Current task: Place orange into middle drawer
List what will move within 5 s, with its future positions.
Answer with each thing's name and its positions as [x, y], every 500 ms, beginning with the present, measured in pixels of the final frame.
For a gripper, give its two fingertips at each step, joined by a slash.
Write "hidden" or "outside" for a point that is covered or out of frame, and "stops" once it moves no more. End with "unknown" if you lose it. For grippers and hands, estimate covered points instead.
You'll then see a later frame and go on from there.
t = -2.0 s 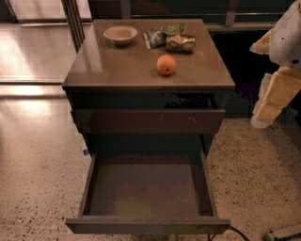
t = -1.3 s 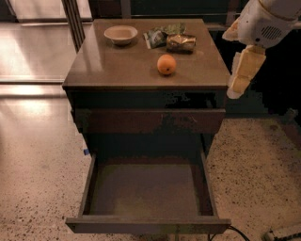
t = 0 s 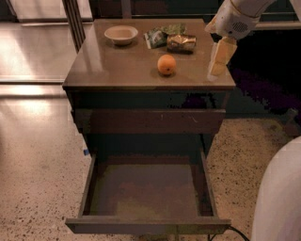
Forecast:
robot gripper with yellow fingers: [206, 30]/[212, 79] [189, 29]/[198, 74] [183, 27]/[191, 72] [179, 29]/[186, 73] [171, 38]/[180, 79] [166, 39]/[174, 81] [162, 42]/[171, 83] [159, 44]/[169, 84] [159, 50]/[166, 80] [159, 56]/[162, 76] [159, 56]/[162, 76]

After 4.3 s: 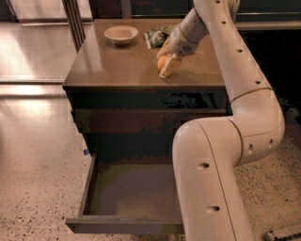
orange: [166, 64] [166, 64] [166, 64] [164, 61] [158, 49] [160, 40] [163, 41] [161, 48] [160, 52] [157, 57] [150, 66]
robot gripper with yellow fingers: [159, 56]/[162, 76] [159, 56]/[162, 76] [158, 57]/[161, 76] [155, 53]/[159, 72] [148, 41]/[152, 62] [150, 30]/[154, 53] [152, 32]/[156, 56] [150, 39]/[155, 64] [149, 43]/[153, 66] [148, 47]/[150, 72] [139, 55]/[142, 81]

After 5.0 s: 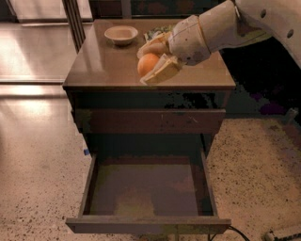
orange: [150, 66] [150, 70] [153, 81] [150, 97] [147, 112] [146, 125] [148, 139] [147, 156] [146, 162] [150, 172] [151, 178]
robot gripper with yellow fingers: [139, 55]/[142, 81] [140, 59]/[143, 85] [142, 70]/[144, 96] [140, 86]/[141, 111] [137, 101]/[139, 125] [136, 115]/[139, 138] [139, 129]/[140, 151] [139, 147]/[138, 168] [139, 153]/[138, 174] [144, 162]/[142, 181] [146, 168]/[142, 187]

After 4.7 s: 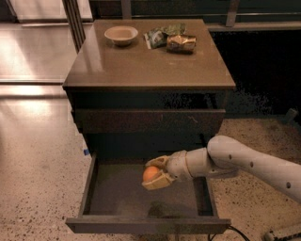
orange: [152, 175] [151, 179] [150, 183] [148, 186] [145, 186] [142, 186] [142, 187] [143, 188] [143, 188] [144, 187] [145, 186]
robot gripper with yellow fingers: [146, 165]/[143, 184] [146, 169]/[142, 188] [146, 173]/[141, 191] [145, 176]/[139, 194] [142, 176]/[135, 193] [140, 177]/[133, 193] [140, 178]/[133, 193] [141, 179]/[134, 193] [141, 179]/[134, 193] [142, 178]/[134, 193] [146, 177]/[135, 193]

